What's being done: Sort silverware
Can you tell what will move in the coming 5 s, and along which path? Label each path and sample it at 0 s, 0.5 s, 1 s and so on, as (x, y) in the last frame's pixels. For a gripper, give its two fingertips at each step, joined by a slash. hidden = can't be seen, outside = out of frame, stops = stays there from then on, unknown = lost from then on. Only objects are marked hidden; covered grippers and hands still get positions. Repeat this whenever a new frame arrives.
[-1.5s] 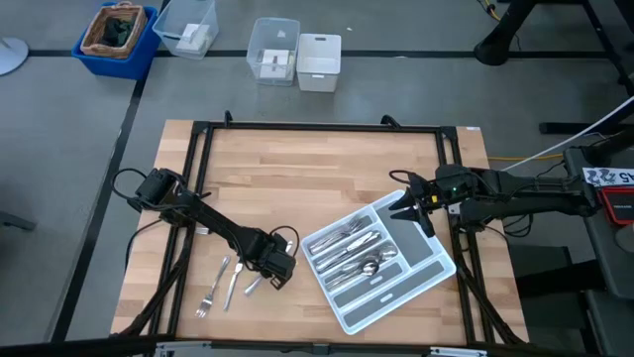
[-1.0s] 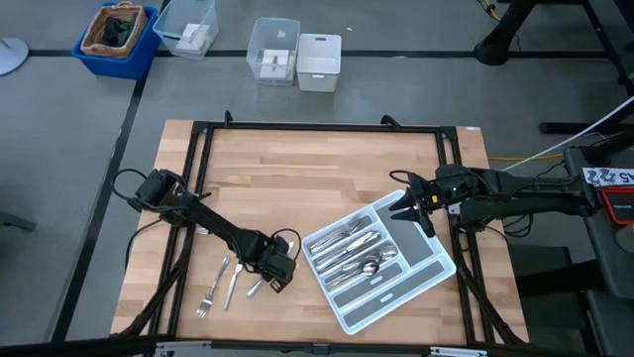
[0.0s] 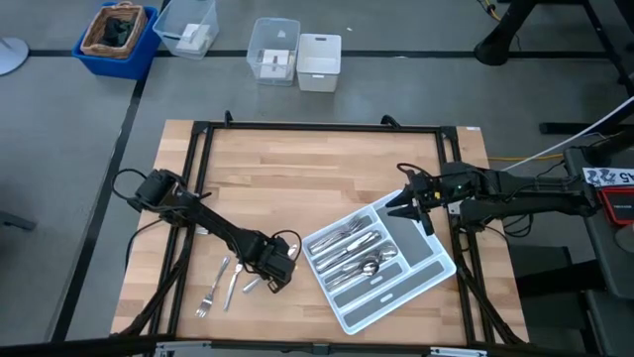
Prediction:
robot's left gripper: (267, 269)/(268, 271) (268, 270)/(269, 270) (269, 270)/(273, 276) (271, 269)/(275, 277) (271, 270)/(271, 272) (271, 270)/(272, 271) (272, 270)/(272, 271) (272, 270)/(272, 270) (253, 284)/(255, 289) (234, 286)/(239, 292) (233, 282)/(240, 287)
robot's right gripper: (387, 214)/(386, 206) (387, 214)/(386, 207) (388, 216)/(386, 208) (375, 215)/(373, 208) (351, 238)/(347, 230) (340, 247)/(338, 240) (340, 247)/(338, 240) (340, 247)/(338, 240) (336, 247)/(333, 240) (328, 243)/(325, 236) (328, 243)/(325, 236)

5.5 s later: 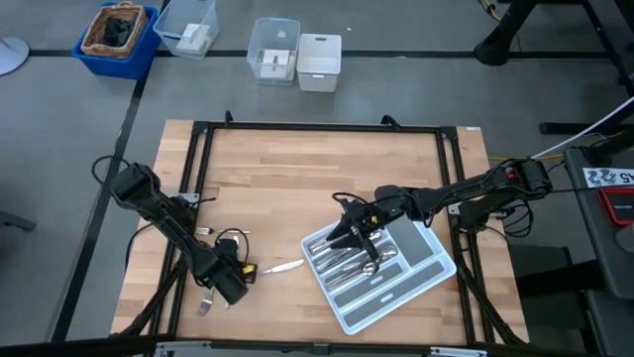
robot's left gripper: (232, 271)/(239, 272) (231, 269)/(238, 270) (234, 271)/(236, 271) (248, 276)/(248, 276) (243, 283)/(246, 284) (257, 292)/(261, 293) (264, 261)/(265, 263) (237, 243)/(237, 245) (231, 242)/(232, 243) (233, 257)/(233, 258) (242, 266)/(243, 267)
robot's right gripper: (330, 247)/(326, 239) (333, 250)/(330, 243) (341, 260)/(336, 254) (340, 260)/(336, 254) (340, 260)/(336, 254) (332, 252)/(330, 245) (294, 253)/(297, 247) (269, 261)/(275, 256) (272, 270)/(278, 266) (273, 274)/(279, 269) (289, 268)/(294, 261)

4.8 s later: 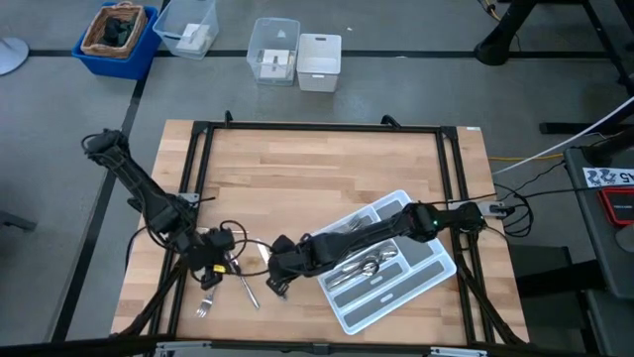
silver table knife: (272, 271) (274, 270) (276, 270) (282, 268) (284, 269) (285, 270) (285, 270) (285, 270) (284, 268) stops
robot's left gripper: (231, 270)/(231, 272) (251, 258)/(251, 259) (262, 247)/(262, 248) (293, 237)/(293, 237) (286, 268)/(286, 268) (288, 270)/(288, 270) (288, 266)/(288, 266) (282, 265)/(286, 271) (282, 266)/(286, 271) (279, 264)/(280, 265) (281, 263)/(282, 265)
robot's right gripper: (278, 269)/(283, 263) (292, 286)/(296, 278) (297, 290)/(300, 281) (305, 278)/(308, 268) (339, 249)/(340, 238) (376, 221)/(376, 210) (405, 222)/(406, 211) (409, 228)/(409, 217) (408, 227)/(408, 217) (407, 225)/(407, 214) (415, 208)/(416, 198)

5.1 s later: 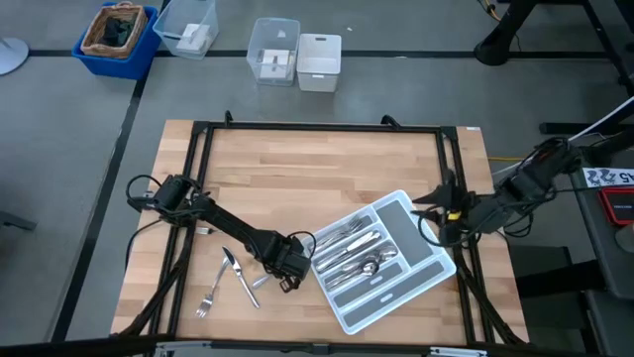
silver table knife: (282, 265) (282, 265) (278, 260) (276, 260) (274, 261) (271, 262) stops
robot's left gripper: (281, 263)/(282, 265) (282, 263)/(283, 265) (276, 259)/(277, 260) (273, 261)/(275, 263) (270, 259)/(272, 266) (269, 262)/(269, 264) stops
robot's right gripper: (412, 212)/(413, 202) (397, 233)/(397, 225) stops

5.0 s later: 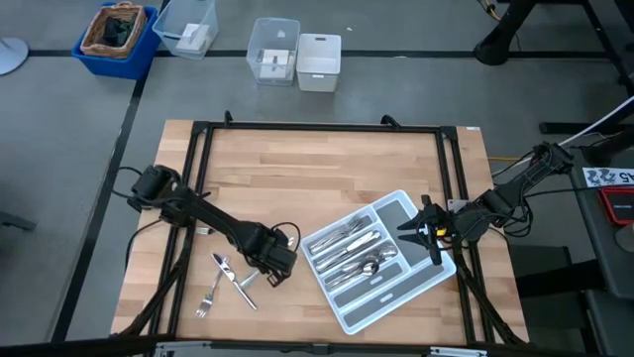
silver table knife: (267, 263) (296, 267) (347, 275) (334, 279) (330, 280) (329, 280) (329, 280) (329, 280) (329, 280) (328, 278) (332, 267)
robot's left gripper: (266, 263)/(267, 264) (297, 264)/(298, 265) (343, 238)/(343, 238) (341, 262)/(342, 264) (331, 276)/(333, 281) (301, 250)/(303, 255) (256, 236)/(258, 241) (237, 224)/(238, 229) (235, 224)/(235, 229) stops
robot's right gripper: (398, 238)/(397, 230) (398, 238)/(397, 229) (398, 238)/(397, 229) (397, 238)/(396, 231) (379, 259)/(378, 253) (346, 280)/(348, 275) (321, 280)/(325, 276) (326, 280)/(332, 277) (323, 284)/(328, 281) (322, 279)/(323, 278) (326, 264)/(326, 264)

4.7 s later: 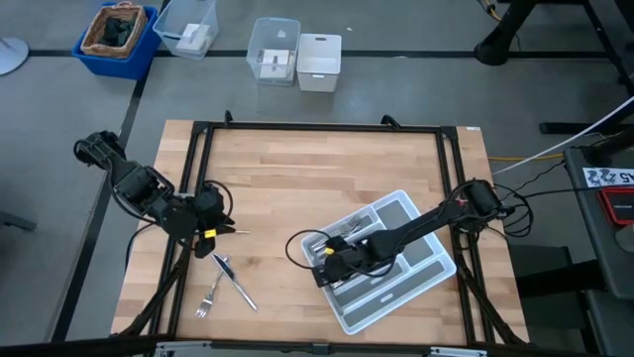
silver table knife: (328, 277) (335, 261) (337, 250) (335, 246) (337, 246) (337, 248) (337, 248) (336, 249) (337, 249) (342, 251) (347, 253)
robot's left gripper: (234, 223)/(235, 229) (232, 208)/(233, 213) (219, 186)/(219, 192) (206, 171)/(207, 176) (221, 181)/(223, 186) (223, 181)/(225, 185) (225, 182)/(227, 187) stops
robot's right gripper: (323, 277)/(323, 277) (336, 256)/(336, 256) (336, 246)/(336, 246) (338, 242)/(338, 242) (343, 245)/(343, 245) (341, 246)/(343, 247) (338, 236)/(340, 237) (332, 227)/(335, 228) (342, 233)/(344, 233) (347, 238)/(349, 238) (356, 227)/(359, 228)

